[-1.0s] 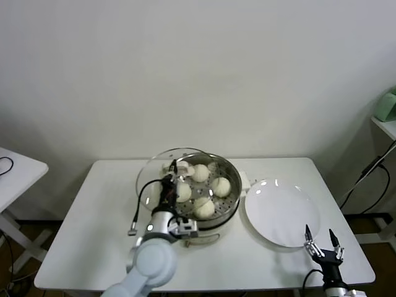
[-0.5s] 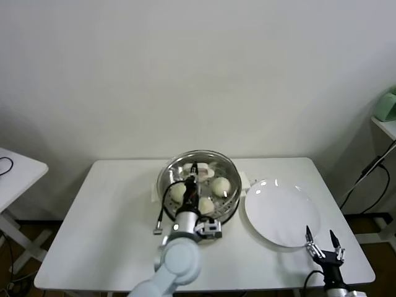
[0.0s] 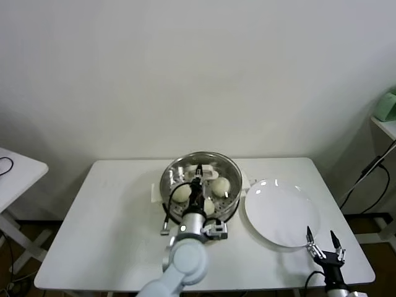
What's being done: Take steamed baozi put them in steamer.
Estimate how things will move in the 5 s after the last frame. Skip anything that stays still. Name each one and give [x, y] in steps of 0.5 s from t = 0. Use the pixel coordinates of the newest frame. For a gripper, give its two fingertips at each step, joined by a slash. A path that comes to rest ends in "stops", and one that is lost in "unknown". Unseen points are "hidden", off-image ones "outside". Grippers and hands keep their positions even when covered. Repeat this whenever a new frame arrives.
robot's left gripper: [200, 162]/[200, 163] [199, 163]/[199, 165] [198, 165]/[198, 166] [197, 165]/[197, 166] [196, 161]/[197, 171] [195, 161]/[197, 173] [188, 160]/[193, 177] [167, 160]/[183, 178] [127, 172]/[155, 180] [92, 201]/[118, 201] [81, 223]/[107, 222]
robot's right gripper: [329, 231]/[306, 227] [329, 230]/[306, 226] [329, 230]/[306, 226] [329, 230]/[305, 225] [328, 229]/[305, 225] [328, 229]/[304, 225] [326, 230]/[302, 226] [323, 230]/[299, 227] [319, 230]/[295, 229] [317, 230]/[292, 230] [315, 230]/[291, 231]

